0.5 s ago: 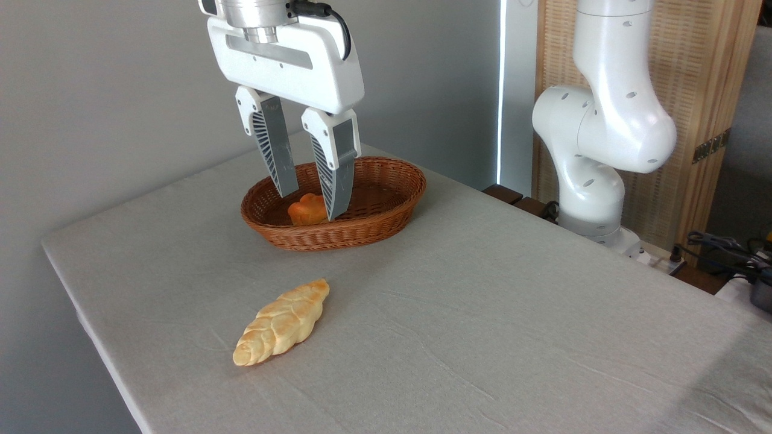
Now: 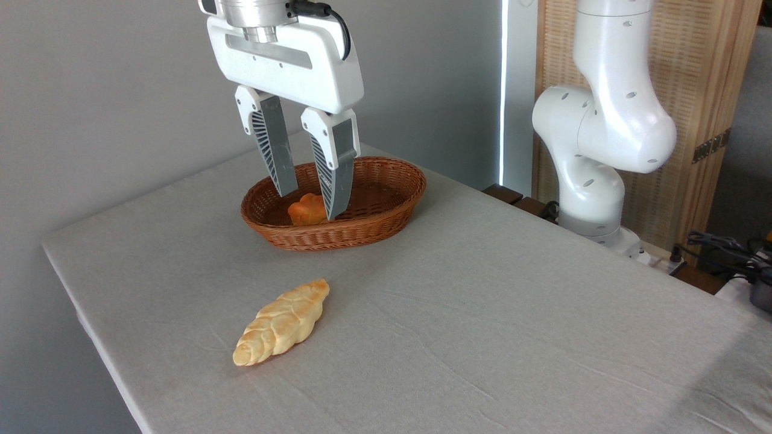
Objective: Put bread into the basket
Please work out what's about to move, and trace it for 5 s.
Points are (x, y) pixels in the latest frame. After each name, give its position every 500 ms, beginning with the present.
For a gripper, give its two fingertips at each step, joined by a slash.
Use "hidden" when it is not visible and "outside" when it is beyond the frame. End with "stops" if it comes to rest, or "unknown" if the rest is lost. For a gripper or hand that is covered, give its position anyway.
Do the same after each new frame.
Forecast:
braided golden bread loaf: (282, 323) (282, 323) (282, 323) (282, 323) (282, 323) (282, 323) (283, 323) (283, 323) (283, 301) (300, 258) (342, 193)
white two-finger gripper: (288, 195)/(334, 219) (276, 219)/(323, 245) (264, 244)/(312, 271) (266, 258)/(311, 284) (274, 278)/(316, 303) (271, 301)/(310, 323) (272, 306)/(307, 328) (275, 308)/(306, 330) (279, 287)/(302, 303) (300, 246)/(316, 257) (343, 182)/(356, 191)

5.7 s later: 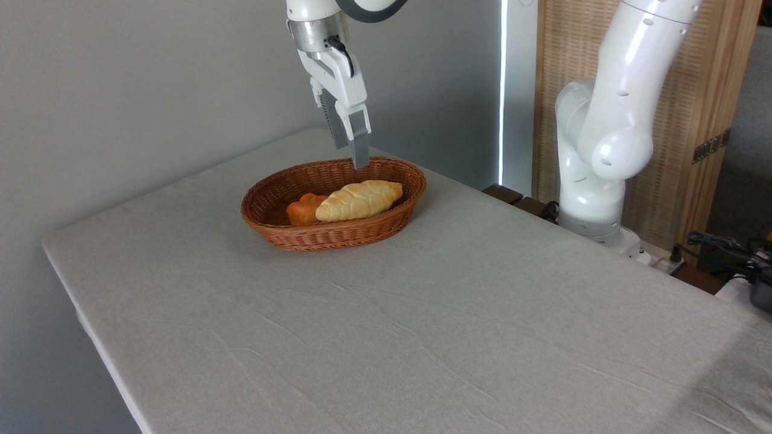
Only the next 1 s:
white two-finger gripper: (341, 147)/(362, 168) (295, 164)/(325, 190) (275, 176)/(310, 201)

